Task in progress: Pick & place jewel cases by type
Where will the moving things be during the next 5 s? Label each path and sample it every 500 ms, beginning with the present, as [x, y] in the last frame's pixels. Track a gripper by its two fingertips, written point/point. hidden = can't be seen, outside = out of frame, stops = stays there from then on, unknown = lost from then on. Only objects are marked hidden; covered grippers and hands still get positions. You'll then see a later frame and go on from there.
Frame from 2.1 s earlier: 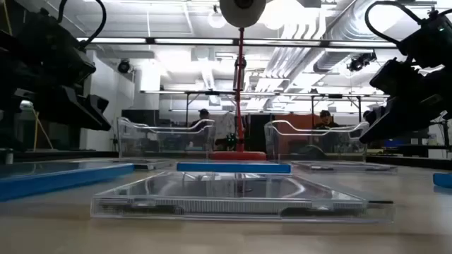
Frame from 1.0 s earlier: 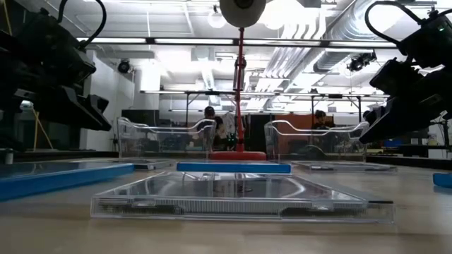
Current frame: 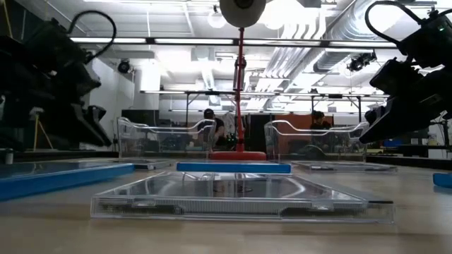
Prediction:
robot's left gripper: [107, 147]/[100, 148] [106, 149]/[100, 150] [106, 149]/[99, 150] [111, 148]/[106, 149] [111, 148]/[106, 149] [123, 134]/[119, 134] [155, 58]/[153, 54] [161, 5]/outside [162, 6]/outside [162, 6]/outside [163, 22]/[163, 14]
robot's right gripper: [363, 141]/[363, 141] [363, 141]/[363, 141] [363, 141]/[363, 141] [363, 140]/[363, 140] [355, 139]/[355, 139] [348, 131]/[348, 131] [332, 99]/[332, 99] [327, 74]/[327, 74] [327, 68]/[327, 68] outside/[319, 2] outside/[313, 7]

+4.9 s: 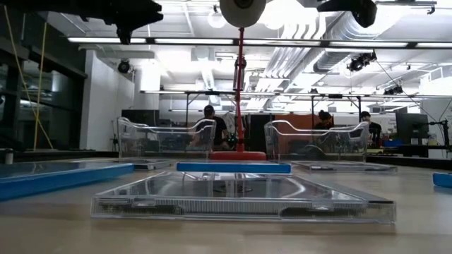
blue plastic disc case: [234, 167] [234, 167] [234, 167] [234, 167] [234, 167] [235, 167] [237, 167] [245, 167] [242, 167] [235, 151] [229, 134]
robot's left gripper: [163, 17]/[162, 9] [166, 46]/[167, 30] [172, 97]/[183, 70] [179, 124]/[193, 99] [183, 136]/[198, 112] [180, 150]/[197, 127] [188, 165]/[206, 141] [192, 169]/[211, 146] [189, 172]/[208, 151] [185, 175]/[205, 155] [188, 173]/[208, 152]
robot's right gripper: [315, 1]/[316, 8] [294, 27]/[300, 38] [283, 75]/[296, 84] [285, 117]/[302, 123] [277, 135]/[294, 140] [279, 162]/[299, 169] [275, 161]/[294, 170] [273, 160]/[292, 170] [270, 159]/[289, 169] [262, 143]/[279, 154] [241, 95]/[255, 112]

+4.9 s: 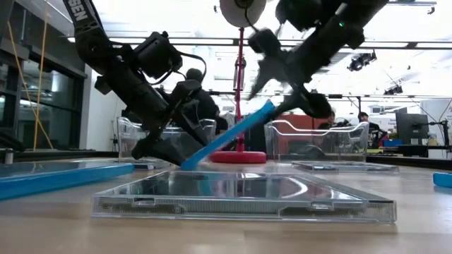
blue plastic disc case: [228, 135] [232, 133] [232, 134] [233, 134] [235, 129] [239, 121] [250, 95] [256, 63] hidden hidden [225, 1]
robot's left gripper: [186, 174]/[205, 154] [190, 171]/[209, 150] [190, 171]/[209, 150] [191, 171]/[208, 151] [196, 154]/[208, 136] [200, 143]/[210, 125] [204, 138]/[211, 118] [204, 127]/[209, 106] [187, 46]/[183, 25] [187, 3]/outside [189, 2]/outside
robot's right gripper: [247, 101]/[261, 117] [244, 103]/[259, 119] [249, 110]/[260, 121] [252, 113]/[259, 120] [255, 115]/[258, 117] [258, 112]/[260, 113] [272, 87]/[273, 89] [281, 47]/[282, 49] [282, 5]/[282, 7] outside outside

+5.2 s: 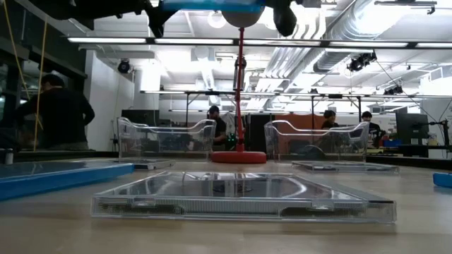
blue plastic disc case: [213, 2] [202, 6] [203, 11] [203, 12] [205, 13] [207, 12] hidden hidden hidden hidden hidden
robot's left gripper: outside [186, 3]/outside outside outside outside outside outside outside outside outside outside
robot's right gripper: outside [228, 1]/[228, 3] [230, 6]/[230, 8] [230, 6]/[230, 10] outside outside outside outside [267, 3]/[269, 10] stops

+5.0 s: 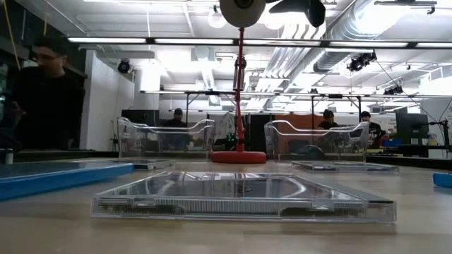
blue plastic disc case: hidden hidden [187, 0] [175, 23] [174, 55] [174, 76] [174, 96] [174, 112] [177, 116] [174, 127] [168, 132]
robot's left gripper: outside outside outside [158, 1]/[157, 2] [170, 53]/[169, 54] [159, 63]/[158, 64] [166, 84]/[165, 85] [166, 105]/[165, 106] [171, 105]/[167, 108] [171, 113]/[165, 117] [165, 117]/[158, 120]
robot's right gripper: [266, 3]/[268, 10] [271, 12]/[273, 19] [271, 14]/[274, 21] [272, 16]/[275, 23] stops

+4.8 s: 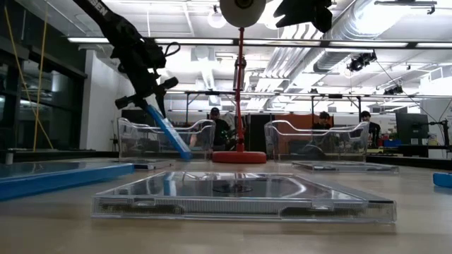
blue plastic disc case: [168, 132] [169, 132] [169, 150] [168, 157] stops
robot's left gripper: [165, 118]/[158, 121] [166, 117]/[158, 120] [174, 112]/[154, 122] [170, 113]/[153, 123] [181, 84]/[174, 90] [179, 62]/[176, 58] [165, 35]/[161, 29] [129, 52]/[126, 43] [104, 65]/[103, 55] [95, 71]/[96, 61] [97, 111]/[99, 100]
robot's right gripper: [273, 18]/[276, 24] [273, 20]/[277, 25] [275, 23]/[278, 28] [276, 25]/[279, 30] [277, 26]/[280, 31] [279, 28]/[282, 33] [279, 29]/[283, 34] [281, 32]/[285, 37] [287, 39]/[291, 44] [290, 52]/[296, 57] [263, 81]/[270, 86]

